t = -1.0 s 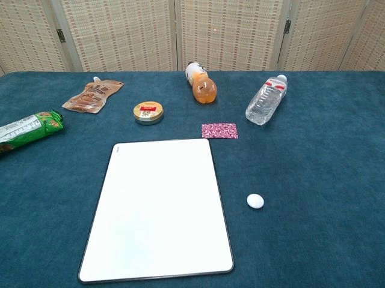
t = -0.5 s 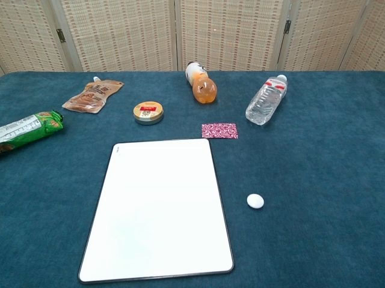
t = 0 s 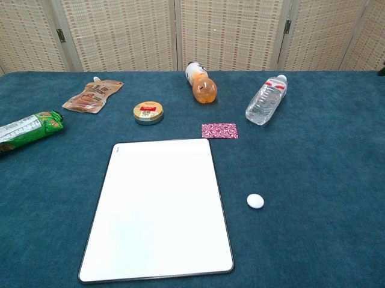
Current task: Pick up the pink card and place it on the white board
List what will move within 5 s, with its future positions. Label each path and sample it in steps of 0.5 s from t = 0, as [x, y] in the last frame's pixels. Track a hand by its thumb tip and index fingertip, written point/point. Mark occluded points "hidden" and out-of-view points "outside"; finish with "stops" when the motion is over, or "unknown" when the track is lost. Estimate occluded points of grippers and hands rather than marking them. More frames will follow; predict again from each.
pink patterned card: [220, 131] [220, 131] [220, 131] [220, 131] [220, 131] [220, 131] [220, 130] [209, 125] [190, 154] [182, 172] [182, 172]
robot hand: [378, 74]/[384, 43] [275, 108]/[263, 80] [231, 124]/[225, 104] [226, 132]/[219, 112] [223, 137]/[214, 119] [223, 140]/[216, 122] [222, 138]/[220, 123] [211, 133]/[210, 117] [196, 165]/[187, 146] [197, 174]/[164, 137] [248, 180]/[223, 152]

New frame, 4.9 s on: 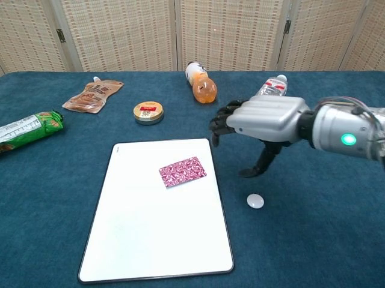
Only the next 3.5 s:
round white magnet: [255, 201] [255, 201] [255, 201] [255, 201] [255, 201] [256, 201] [236, 178] [193, 167]
robot hand: [241, 173]/[215, 145] [274, 206]/[253, 181] [268, 211]/[251, 188] [267, 213]/[250, 194] [267, 210]/[246, 194] [263, 209]/[247, 195] [242, 186]/[229, 174] [198, 174]/[185, 163]

